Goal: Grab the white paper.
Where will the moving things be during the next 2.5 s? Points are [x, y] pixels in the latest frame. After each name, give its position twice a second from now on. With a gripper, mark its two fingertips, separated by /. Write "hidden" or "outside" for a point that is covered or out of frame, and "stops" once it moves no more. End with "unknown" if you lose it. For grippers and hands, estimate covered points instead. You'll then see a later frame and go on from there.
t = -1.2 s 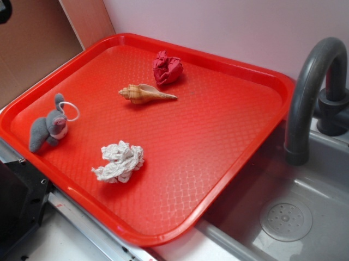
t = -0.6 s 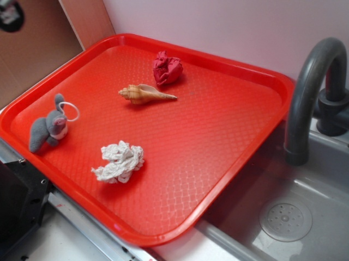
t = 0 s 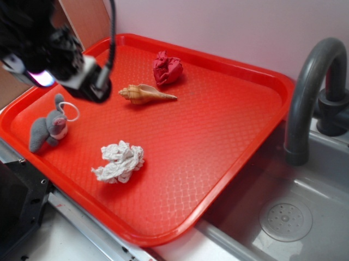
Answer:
crumpled white paper: [119, 162] [119, 162] [119, 163] [110, 163] [87, 97] [66, 31]
robot's right gripper: [47, 70]/[88, 74] [91, 125]/[124, 131] [111, 156]/[143, 168] [115, 164]/[140, 174] [102, 112]/[116, 116] [66, 8]/[77, 8]

